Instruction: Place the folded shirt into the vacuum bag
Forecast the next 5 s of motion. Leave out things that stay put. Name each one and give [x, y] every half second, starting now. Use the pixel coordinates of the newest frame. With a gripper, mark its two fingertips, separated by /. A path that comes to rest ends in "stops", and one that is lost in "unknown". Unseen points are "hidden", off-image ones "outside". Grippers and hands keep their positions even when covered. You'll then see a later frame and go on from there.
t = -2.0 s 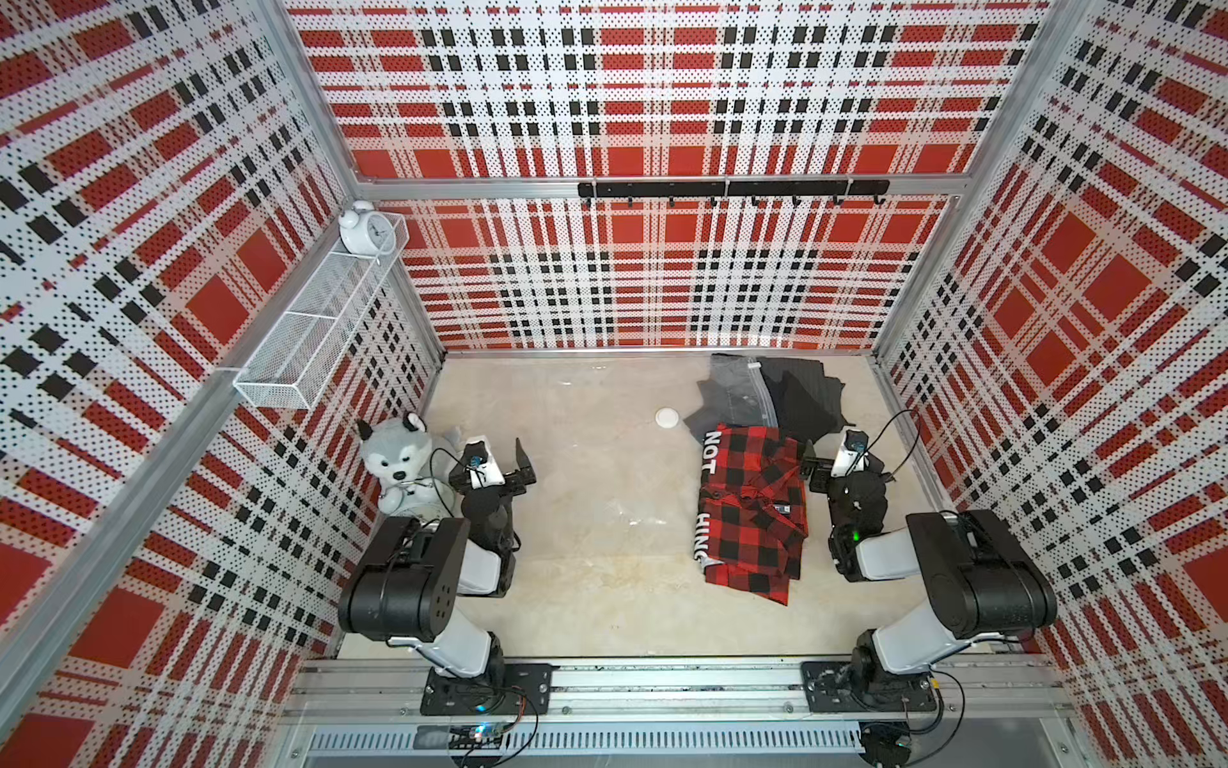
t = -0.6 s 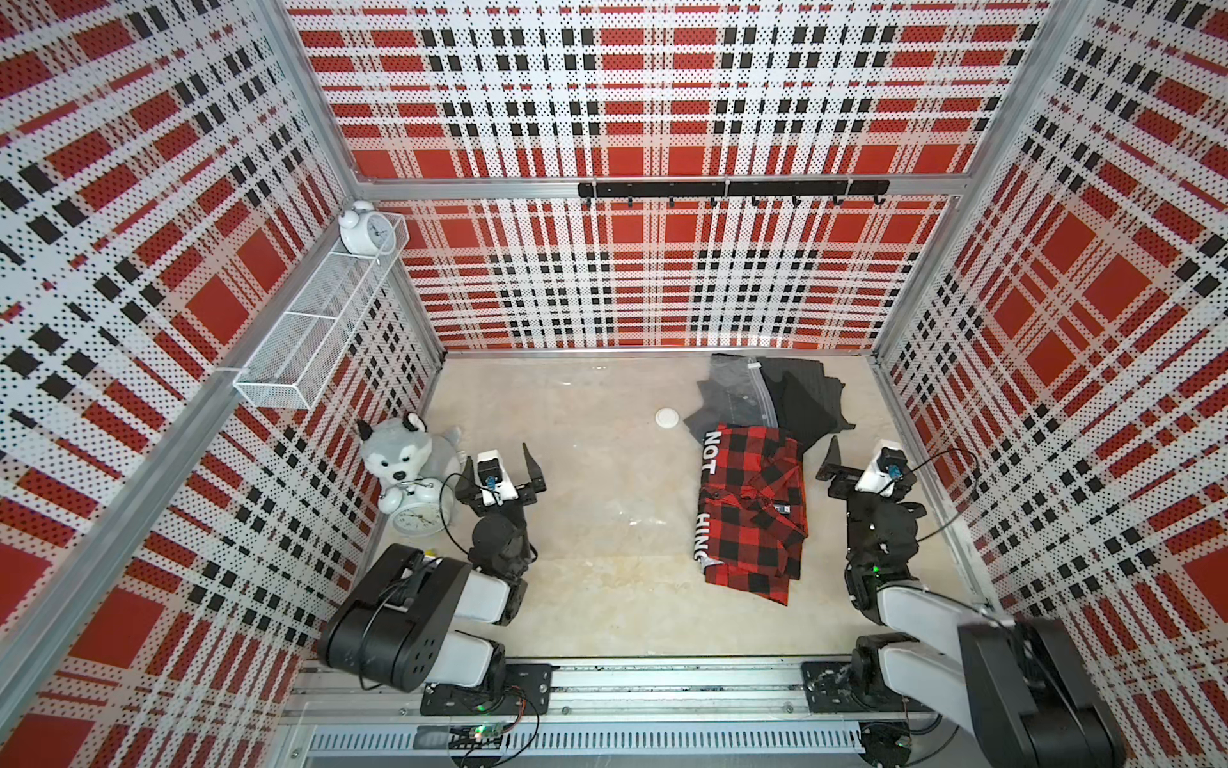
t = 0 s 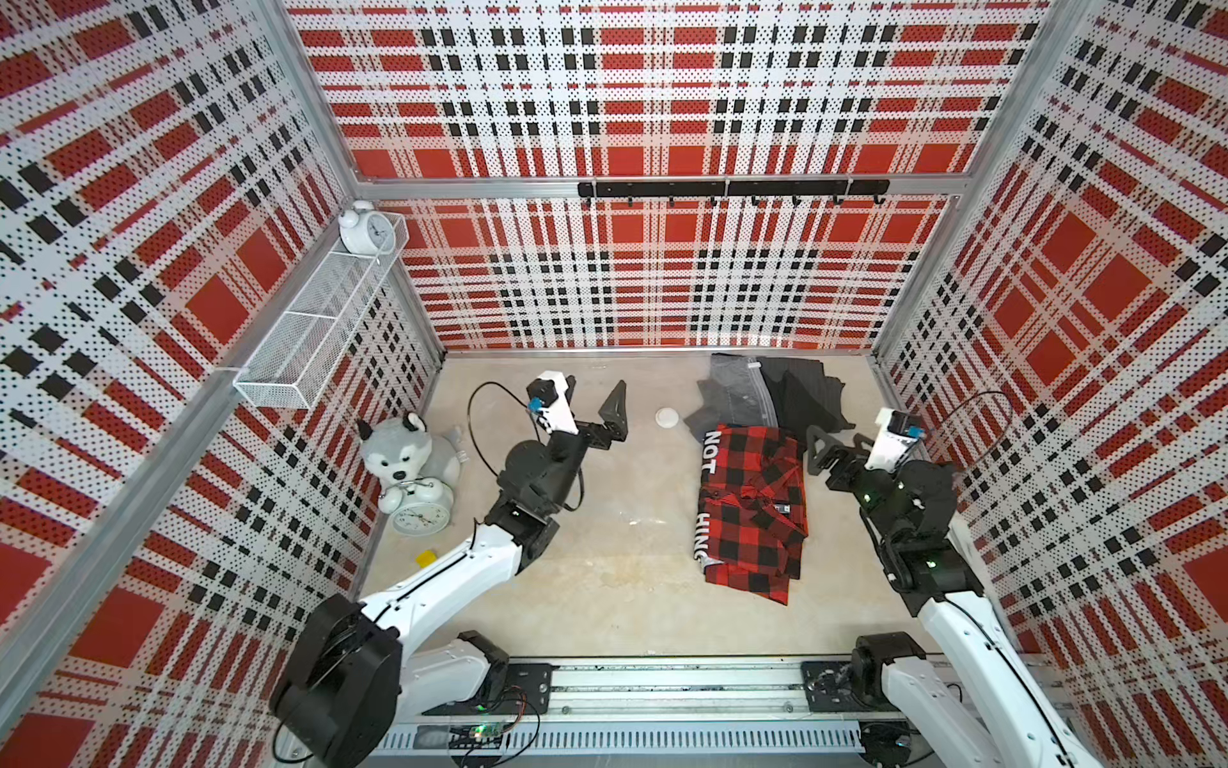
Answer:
red and black plaid shirt: [750, 511] [750, 511] [750, 511] [761, 507] [784, 512] [796, 518] [799, 519] [832, 522] [856, 525] [867, 526] [869, 526]
robot's left gripper: [572, 380]/[620, 384] [639, 447]/[670, 452] [655, 488]/[690, 491] [624, 521]/[657, 512] [606, 527]/[637, 515] [623, 503]/[660, 494] [655, 507]/[693, 503] [638, 523]/[674, 517] [611, 532]/[645, 522] [595, 532]/[632, 520] [592, 528]/[631, 518]
robot's right gripper: [813, 427]/[858, 435] [759, 486]/[788, 494] [719, 524]/[750, 527] [706, 540]/[743, 550] [782, 526]/[819, 556] [758, 493]/[792, 513] [706, 486]/[740, 498] [749, 474]/[784, 494] [787, 473]/[823, 500] [774, 401]/[802, 426] [767, 385]/[788, 413]

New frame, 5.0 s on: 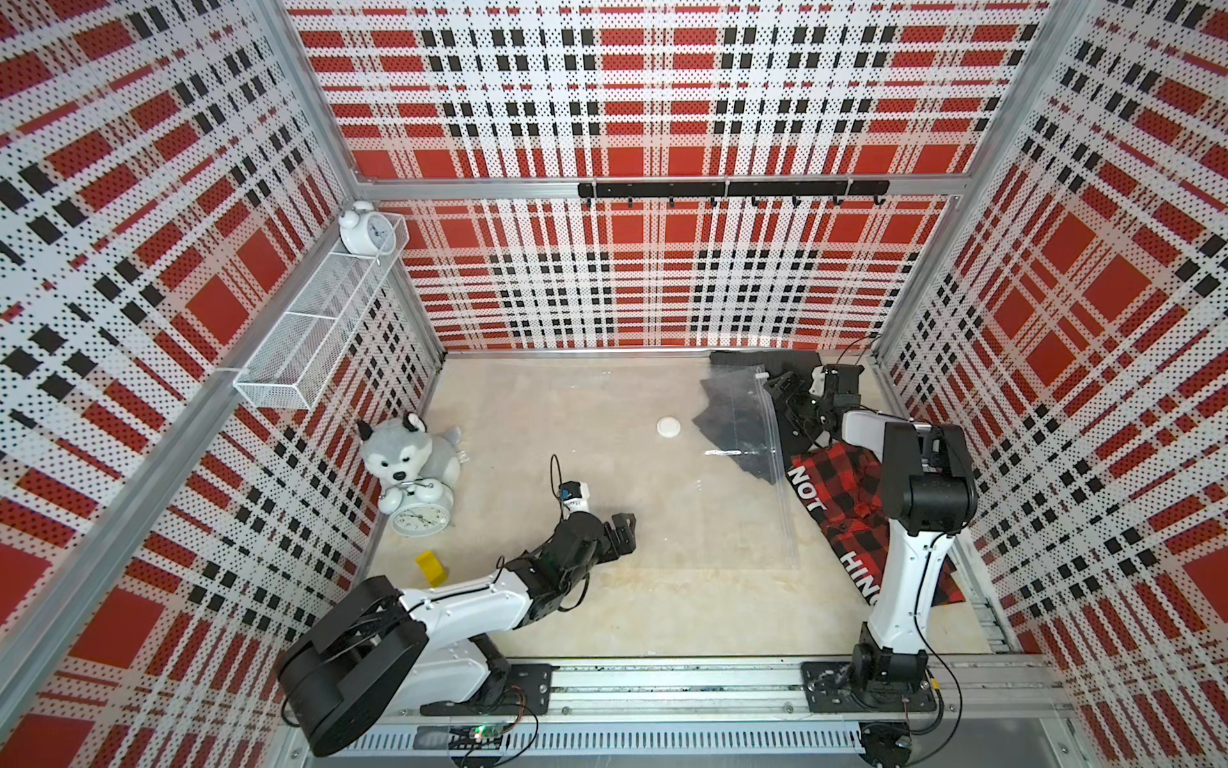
dark grey folded shirt: [773, 409] [796, 405] [796, 405] [796, 405] [813, 402] stops
robot's left gripper: [592, 528]/[631, 518] [589, 529]/[628, 519] [582, 516]/[614, 504] [590, 509]/[626, 498] [609, 504]/[647, 496] [638, 487]/[678, 482] [646, 489]/[688, 486] [654, 495]/[695, 493] [664, 491]/[707, 490] stops
robot's right gripper: [767, 385]/[788, 413] [795, 379]/[811, 410] [779, 381]/[800, 411] [774, 366]/[786, 381] [802, 380]/[812, 398] [809, 383]/[821, 403] [784, 473]/[793, 482] [789, 487]/[797, 495] [792, 484]/[801, 492] [787, 480]/[794, 487] [774, 477]/[782, 484]

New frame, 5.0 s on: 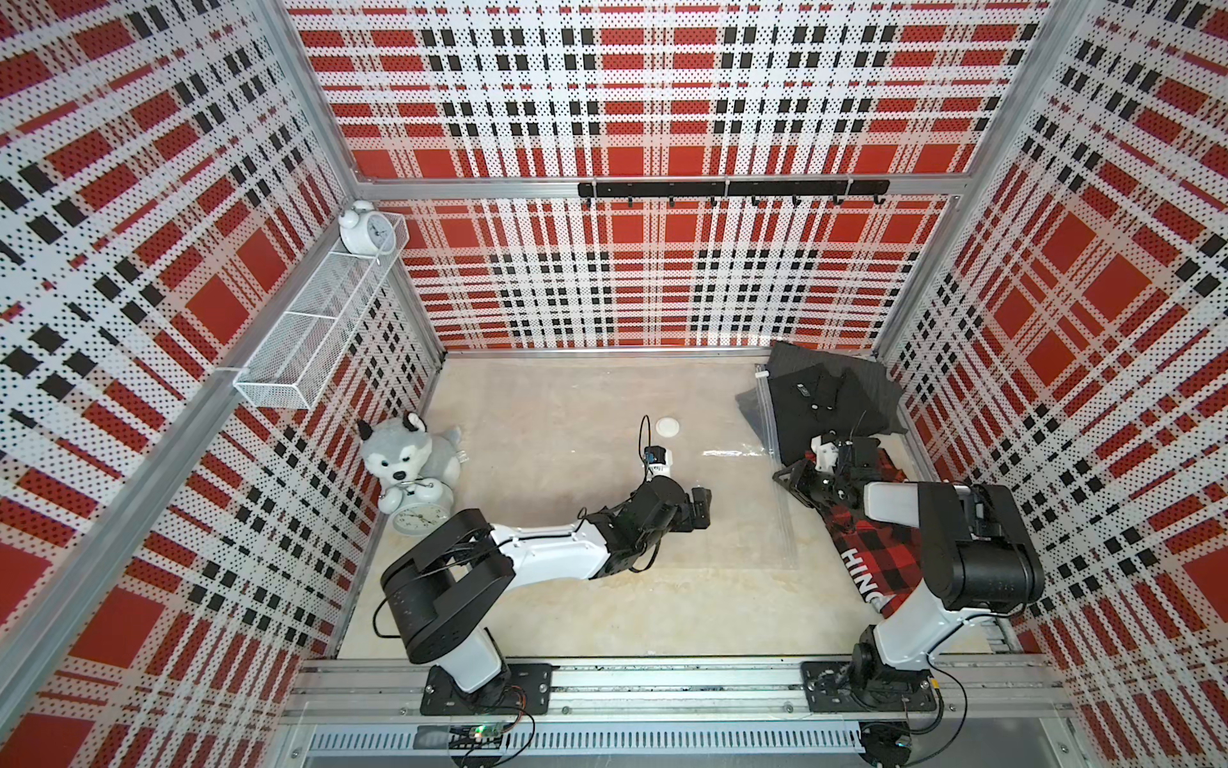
robot's left gripper: [666, 496]/[708, 495] [666, 496]/[708, 495] [706, 495]/[749, 499] [737, 500]/[782, 508] [754, 498]/[784, 504] [737, 517]/[750, 519] [753, 487]/[785, 494] [680, 494]/[710, 495] [659, 499]/[690, 499] stops
robot's right gripper: [774, 477]/[782, 484] [757, 484]/[762, 494] [753, 475]/[751, 485] [756, 466]/[754, 481] [764, 454]/[772, 467] [777, 454]/[788, 470] [786, 442]/[797, 456] [784, 447]/[794, 458] [784, 455]/[791, 462] [779, 453]/[786, 461] [774, 452]/[783, 462]

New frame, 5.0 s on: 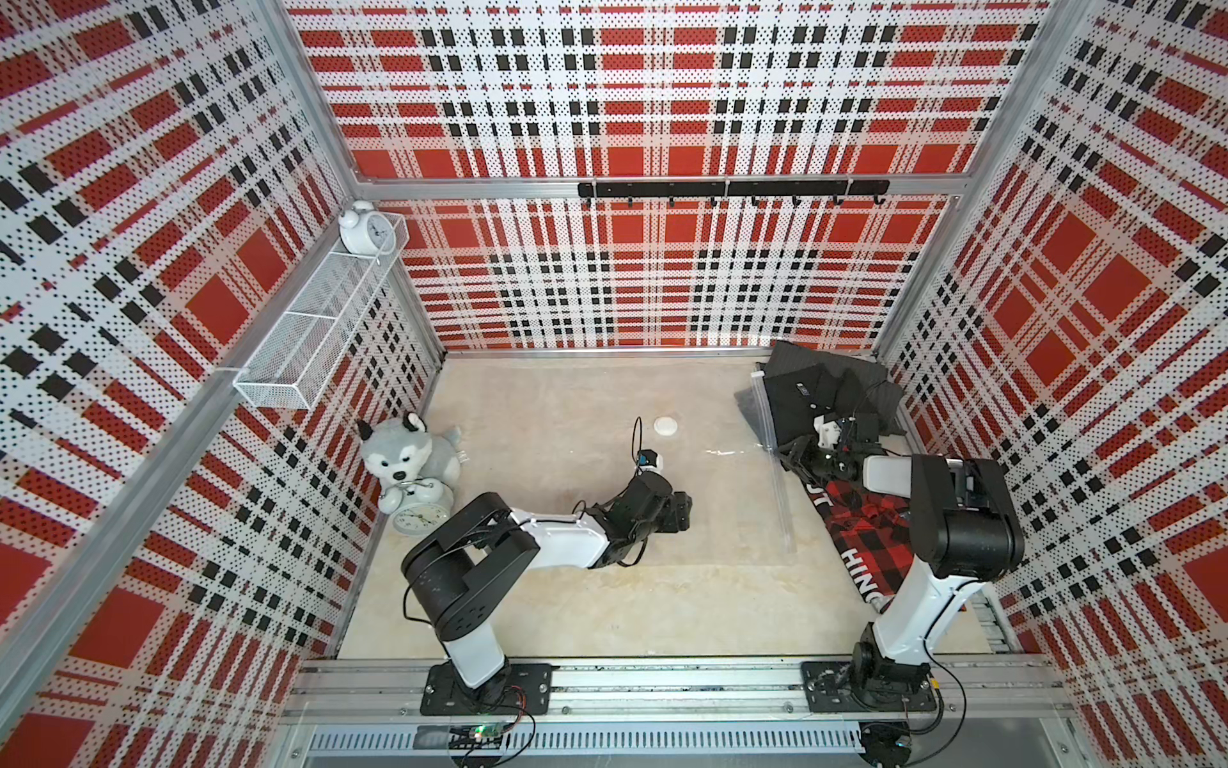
robot's left gripper: [657, 502]/[688, 501] [656, 504]/[688, 504] [659, 505]/[693, 506] [737, 475]/[776, 482] [767, 474]/[804, 482] [757, 488]/[758, 489] [728, 487]/[732, 488] [693, 483]/[708, 484] [670, 491]/[685, 491] [668, 496]/[683, 497] [656, 507]/[671, 509]
robot's right gripper: [774, 452]/[783, 462] [767, 454]/[776, 462] [749, 458]/[754, 466] [755, 444]/[759, 454] [760, 433]/[755, 444] [760, 431]/[756, 441] [763, 429]/[766, 438] [784, 450]/[788, 453] [776, 454]/[782, 460] [769, 442]/[774, 449] [765, 445]/[770, 451]

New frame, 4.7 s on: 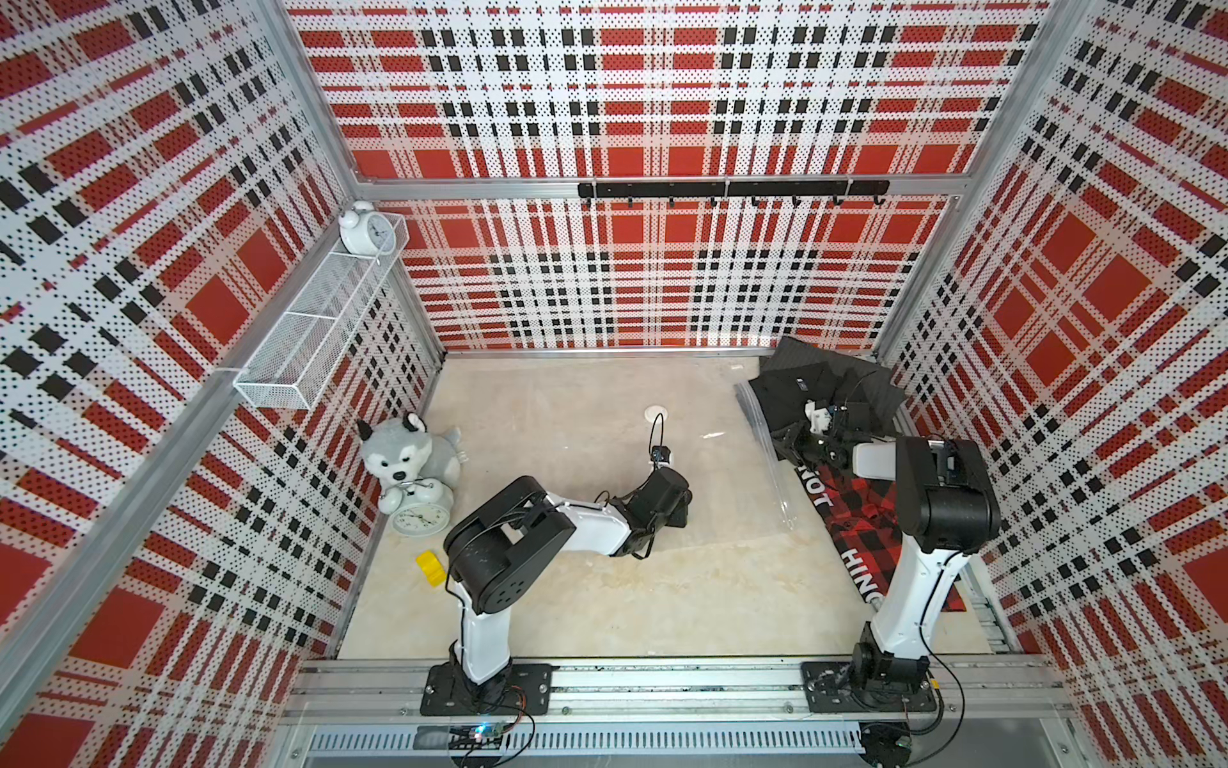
clear vacuum bag: [604, 453] [600, 457] [595, 460] [591, 463] [591, 463] [587, 463] [587, 463] [586, 464] [583, 467] stops
robot's left gripper: [666, 498]/[681, 499] [648, 513]/[663, 514] [630, 519]/[645, 520] [628, 518]/[644, 519] [628, 518]/[643, 518] [628, 518]/[643, 518] [628, 518]/[643, 518] [626, 517]/[641, 518] [624, 530]/[652, 534] [657, 493]/[693, 496] [702, 488]/[732, 490]
robot's right gripper: [767, 436]/[772, 443] [766, 454]/[771, 461] [768, 463]/[773, 468] [752, 462]/[756, 466] [751, 458]/[755, 461] [744, 459]/[748, 462] [740, 456]/[746, 460] [735, 452]/[738, 454] [733, 448]/[734, 449] [731, 445]/[731, 446] [726, 454]/[726, 455]

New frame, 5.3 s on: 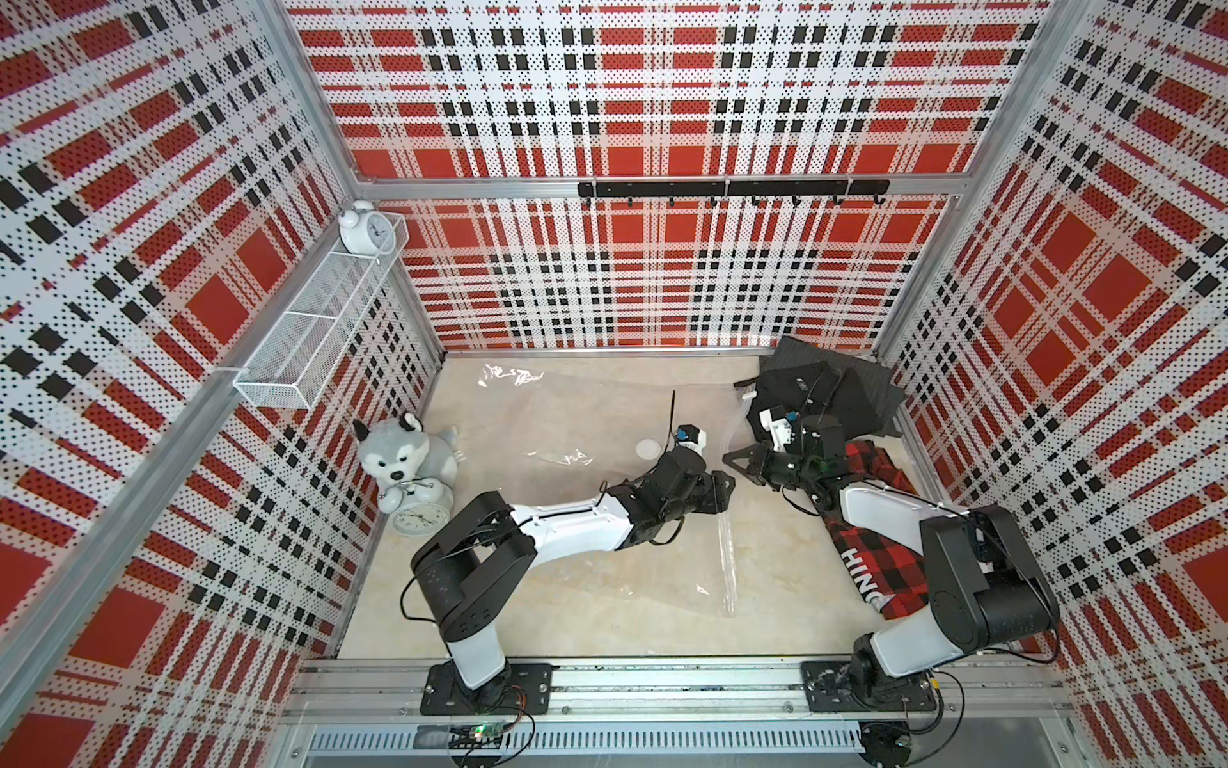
robot's left gripper: [708, 482]/[732, 483] [715, 476]/[725, 476] [717, 473]/[717, 473] [711, 472]/[711, 472] [704, 473]/[704, 473] [702, 474]/[702, 474] [707, 475]/[707, 475] [722, 477]/[733, 478] [727, 468]/[747, 469] [733, 468]/[754, 470] [738, 487]/[769, 494]
robot's right gripper: [723, 459]/[724, 460] [720, 462]/[721, 462] [720, 461]/[723, 464] [723, 472]/[732, 477] [721, 476]/[729, 480] [724, 482]/[732, 487] [734, 472]/[741, 480] [747, 461]/[748, 468] [747, 460]/[747, 466] [750, 477]/[750, 481] [749, 473]/[750, 477]

